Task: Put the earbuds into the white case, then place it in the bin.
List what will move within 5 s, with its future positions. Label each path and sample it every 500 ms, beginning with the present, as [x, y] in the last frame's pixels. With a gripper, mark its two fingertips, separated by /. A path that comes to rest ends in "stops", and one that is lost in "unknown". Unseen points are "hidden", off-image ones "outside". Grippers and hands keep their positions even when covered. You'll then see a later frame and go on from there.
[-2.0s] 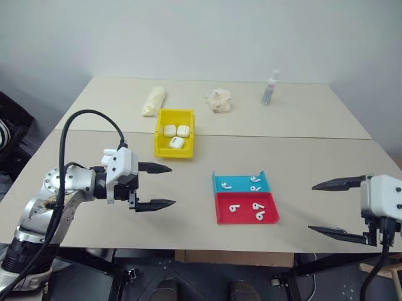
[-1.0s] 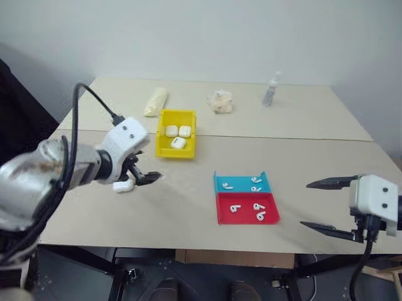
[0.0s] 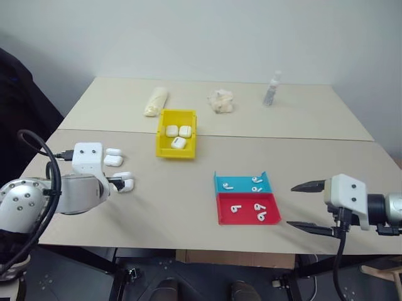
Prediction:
white earbud case: [123, 182] [123, 182] [123, 182] [123, 182] [123, 182] [123, 178] [122, 158] [182, 144] [201, 163] [188, 178] [183, 179]
left gripper: [104, 183]/[124, 184] [111, 184]/[134, 184] [112, 185]/[135, 184] [114, 186]/[134, 184] [114, 186]/[133, 184] [114, 182]/[133, 181] [113, 164]/[133, 163] [173, 141]/[194, 152] [195, 155]/[213, 176] [183, 169]/[200, 190] [178, 171]/[194, 190]
right gripper: [291, 190]/[286, 221] [296, 196]/[290, 228] [298, 199]/[291, 231] [299, 198]/[291, 230] [300, 199]/[291, 230] [300, 199]/[291, 229] [300, 196]/[291, 226] [290, 180]/[287, 216] [259, 181]/[268, 215] [237, 189]/[245, 213] [232, 195]/[237, 212]

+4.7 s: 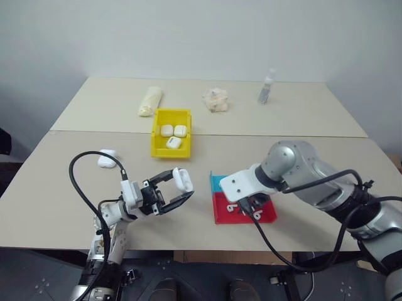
white earbud case: [183, 180] [182, 179] [183, 179] [183, 181] [184, 182] [190, 178] [199, 172] [209, 166] [212, 164] [212, 165] [208, 170]
white earbud: [232, 208] hidden hidden hidden hidden hidden hidden [222, 138] [215, 149] [218, 173] [223, 203]
left gripper: [178, 171]/[194, 191] [178, 170]/[194, 190] [178, 171]/[194, 190] [179, 172]/[194, 191] [180, 173]/[195, 192] [185, 169]/[201, 190] [194, 162]/[212, 186] [202, 156]/[223, 183] [205, 155]/[226, 182] [205, 156]/[225, 183] [203, 161]/[221, 187]
right gripper: [232, 193]/[239, 212] [231, 197]/[235, 212] [230, 200]/[233, 211] [230, 202]/[233, 211] [230, 203]/[232, 210] [227, 188]/[228, 196] [223, 162]/[223, 172] [219, 136]/[217, 149] [213, 142]/[210, 155] [211, 145]/[208, 165] [214, 148]/[209, 176]

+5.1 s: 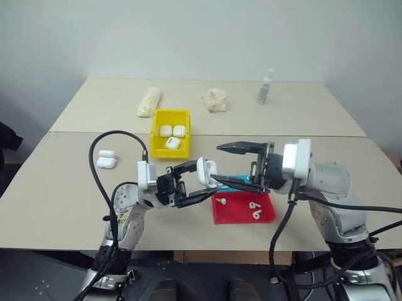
white earbud case: [207, 172] [187, 181] [190, 186] [191, 189] stops
left gripper: [202, 163]/[219, 188] [184, 171]/[196, 195] [188, 176]/[199, 200] [188, 179]/[199, 203] stops
right gripper: [216, 148]/[210, 176] [246, 181]/[249, 204] [256, 191]/[264, 218] [258, 201]/[264, 219] [255, 206]/[261, 219] [254, 209]/[259, 219] [254, 209]/[259, 219] stops

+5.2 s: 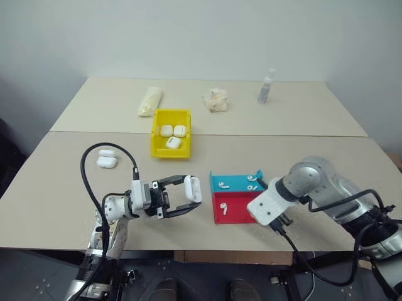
white earbud case: [193, 189] [206, 170] [212, 166] [211, 166] [210, 169] [192, 184] [184, 197] stops
white earbud: hidden [242, 110] [225, 136] [215, 154] [214, 162] [195, 177] [187, 190] stops
left gripper: [190, 178]/[202, 203] [201, 160]/[218, 188] [206, 156]/[225, 184] [205, 156]/[224, 184] [204, 159]/[223, 187] [188, 172]/[201, 199] [181, 186]/[192, 210] [178, 189]/[189, 213] stops
right gripper: [253, 210]/[256, 217] [241, 121]/[238, 133] [223, 129]/[219, 142] [214, 147]/[210, 160] [215, 142]/[209, 172] [242, 140]/[240, 163] [224, 161]/[227, 177] [220, 174]/[224, 186] [219, 178]/[222, 189] stops

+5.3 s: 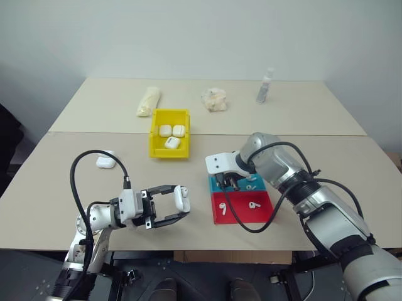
white earbud case: [182, 199] [199, 178] [220, 152] [223, 154] [223, 156] [222, 156] [226, 155] [234, 150] [235, 146] [230, 141] hidden
white earbud: [185, 192] [201, 171] [222, 145] [226, 146] [226, 148] [226, 148] [228, 148] [236, 144] hidden hidden hidden
white earbud: [222, 186] [243, 152] [269, 111] [243, 137] [231, 154] [228, 158] [232, 160] [240, 153] hidden hidden hidden
left gripper: [180, 187]/[190, 212] [194, 169]/[210, 192] [212, 147]/[235, 168] [215, 149]/[237, 171] [215, 150]/[237, 173] [215, 150]/[236, 173] [219, 149]/[238, 170] [227, 143]/[243, 164] [228, 137]/[243, 160] [223, 132]/[238, 154] [170, 110]/[183, 111]
right gripper: [220, 182]/[222, 187] [241, 148]/[240, 156] [268, 106]/[262, 117] [243, 132]/[238, 142] [231, 149]/[226, 158] [231, 152]/[226, 163] [233, 141]/[229, 149] [223, 144]/[221, 147] [221, 150]/[220, 153] [228, 144]/[227, 146] [234, 153]/[232, 156]

